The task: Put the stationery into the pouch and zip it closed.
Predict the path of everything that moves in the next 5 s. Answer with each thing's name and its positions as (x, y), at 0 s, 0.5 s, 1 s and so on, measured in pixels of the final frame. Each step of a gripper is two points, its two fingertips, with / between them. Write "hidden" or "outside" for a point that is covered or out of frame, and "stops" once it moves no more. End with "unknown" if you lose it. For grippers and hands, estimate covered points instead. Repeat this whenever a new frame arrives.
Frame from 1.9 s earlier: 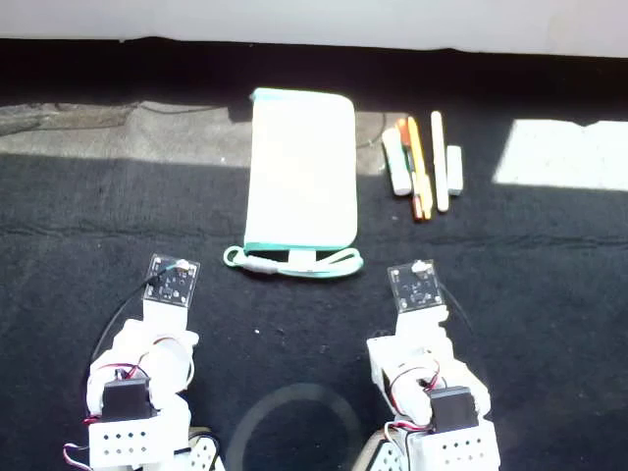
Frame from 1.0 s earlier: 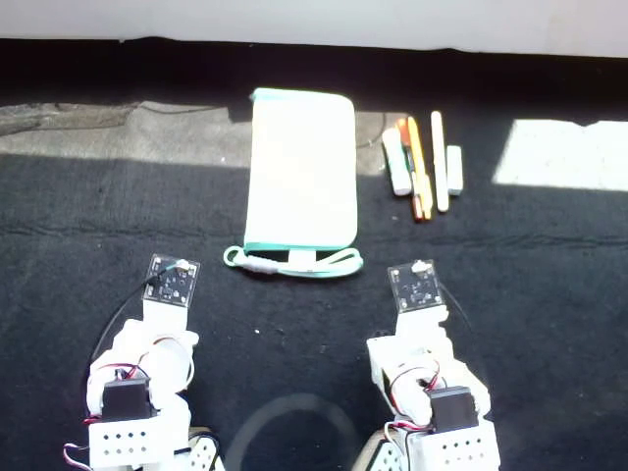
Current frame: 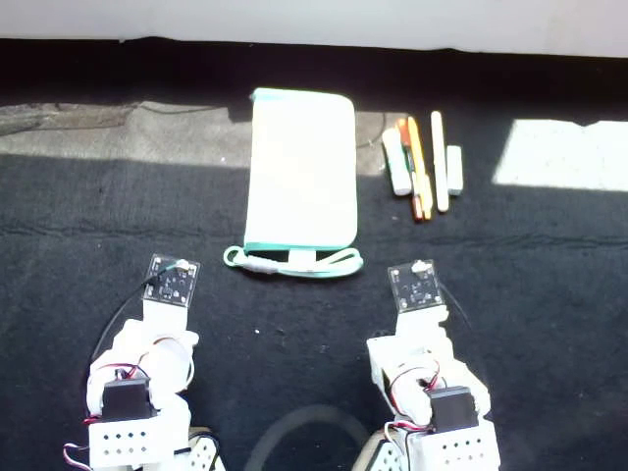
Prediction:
mint green zipper pouch: (302, 172) (302, 172) (302, 172) (302, 171) (302, 170) (302, 169) (306, 167) (314, 166) (323, 164) stops
left gripper: (174, 310)/(166, 310) (185, 290)/(176, 291) (196, 270)/(187, 272) (194, 265)/(183, 269) (171, 283)/(156, 290) (147, 301)/(130, 311) (142, 299)/(120, 309) (162, 265)/(136, 273) (183, 231)/(151, 237) (206, 204)/(168, 211) (232, 188)/(187, 199)
right gripper: (397, 336)/(405, 334) (389, 310)/(397, 308) (381, 283)/(389, 282) (358, 268)/(367, 266) (315, 270)/(325, 262) (271, 271)/(282, 259) (251, 260)/(263, 246) (266, 231)/(276, 220) (281, 201)/(290, 193) (290, 179)/(298, 172) (288, 166)/(296, 159)

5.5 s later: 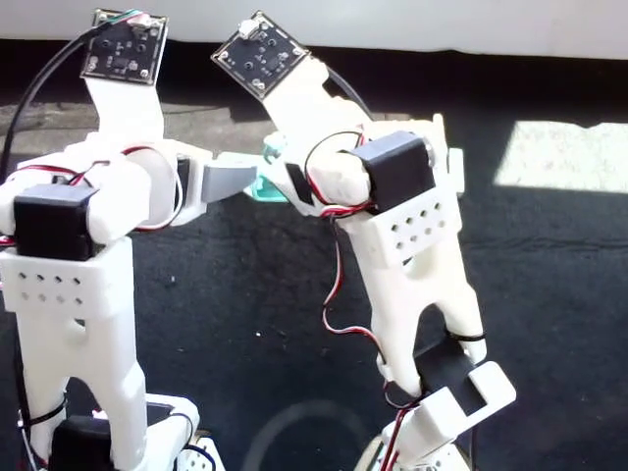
mint green zipper pouch: (326, 170) (326, 170) (309, 169) (273, 167) (269, 155) (272, 163) (251, 176) (250, 178) (246, 177) (247, 182) (247, 184)
left gripper: (258, 172)/(206, 186) (262, 173)/(209, 184) (256, 176)/(214, 182) (213, 173)/(207, 176) (205, 164)/(198, 168) (210, 169)/(203, 173) (197, 166)/(191, 170) (193, 168)/(187, 172) (189, 166)/(182, 170) (192, 172)/(185, 176) (193, 175)/(186, 179)
right gripper: (286, 154)/(294, 147) (286, 154)/(294, 147) (284, 155)/(293, 148) (296, 153)/(305, 146) (367, 134)/(377, 128) (382, 132)/(393, 125) (355, 152)/(371, 140) (434, 148)/(455, 143) (389, 164)/(416, 159) (389, 166)/(413, 162) (394, 163)/(417, 159)

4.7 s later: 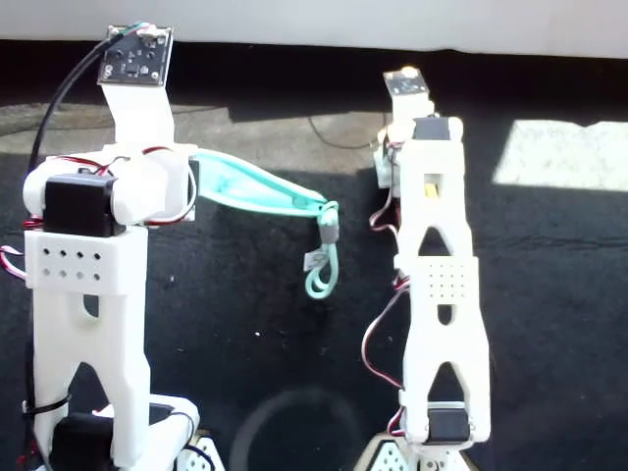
white and green glue stick: (396, 162) (404, 156) (389, 163) (421, 235) (432, 282) (412, 293) (409, 298) (409, 295) (411, 293) (409, 293) (419, 279)
red and black marker: hidden hidden (405, 186) (429, 256) (442, 298) (438, 301) hidden hidden hidden hidden hidden
right gripper: (389, 167)/(412, 163) (397, 161)/(420, 157) (384, 171)/(406, 166) (414, 244)/(438, 240) (424, 290)/(448, 285) (403, 293)/(429, 287) (391, 276)/(422, 268) (392, 270)/(415, 264) (395, 268)/(415, 262) (391, 268)/(412, 262) (402, 253)/(422, 247)

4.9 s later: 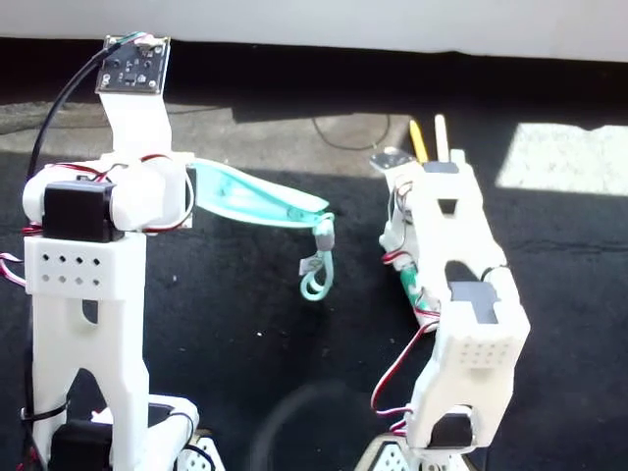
mint green zipper pouch: (248, 194) (251, 190) (245, 192) (243, 182) (245, 169) stops
white and green glue stick: (414, 293) (439, 222) (376, 153) (264, 129) (233, 121) (226, 117) hidden hidden hidden hidden hidden
left gripper: (190, 183)/(184, 186) (197, 178)/(190, 182) (188, 176)/(182, 180) (186, 154)/(179, 157) (187, 136)/(180, 140) stops
right gripper: (396, 267)/(416, 261) (424, 197)/(447, 191) (353, 131)/(394, 121) (238, 107)/(277, 92) (205, 100)/(243, 84) (199, 96)/(233, 82) (211, 93)/(246, 76) (299, 112)/(332, 99) (417, 164)/(444, 160) (415, 217)/(442, 213) (418, 245)/(439, 242)

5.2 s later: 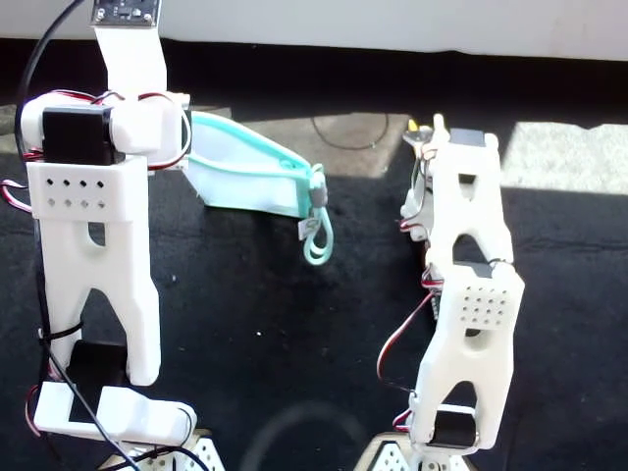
red and black marker: (437, 302) (444, 302) (408, 206) (304, 111) (240, 98) hidden hidden hidden hidden hidden hidden
right gripper: (420, 250)/(439, 246) (429, 251)/(443, 248) (399, 142)/(421, 138) (295, 44)/(324, 35) (221, 36)/(250, 26) (244, 50)/(276, 40) (301, 57)/(339, 47) (358, 65)/(401, 55) (380, 105)/(415, 97) (402, 145)/(429, 139) (418, 163)/(438, 159)

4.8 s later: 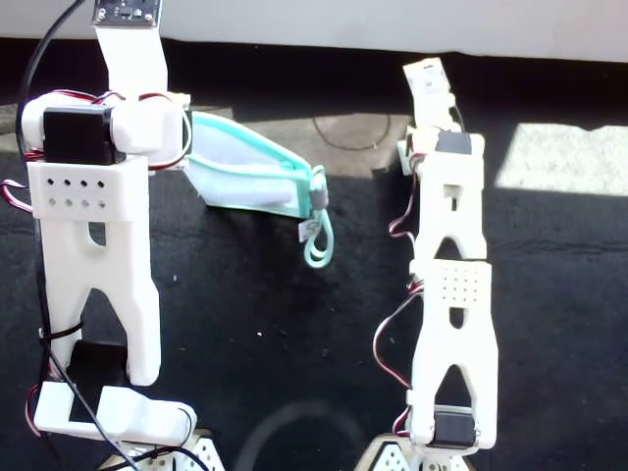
yellow pen: hidden hidden (439, 144) (423, 220) (409, 315) (405, 333) (406, 315) (406, 293) (391, 247) (312, 129) (250, 106)
right gripper: (415, 169)/(437, 164) (421, 155)/(440, 151) (427, 142)/(442, 138) (414, 208)/(427, 204) (397, 292)/(410, 288) (385, 288)/(407, 281) (385, 267)/(405, 261) (387, 247)/(403, 242) (371, 201)/(387, 197) (286, 78)/(314, 73) (222, 56)/(249, 49)

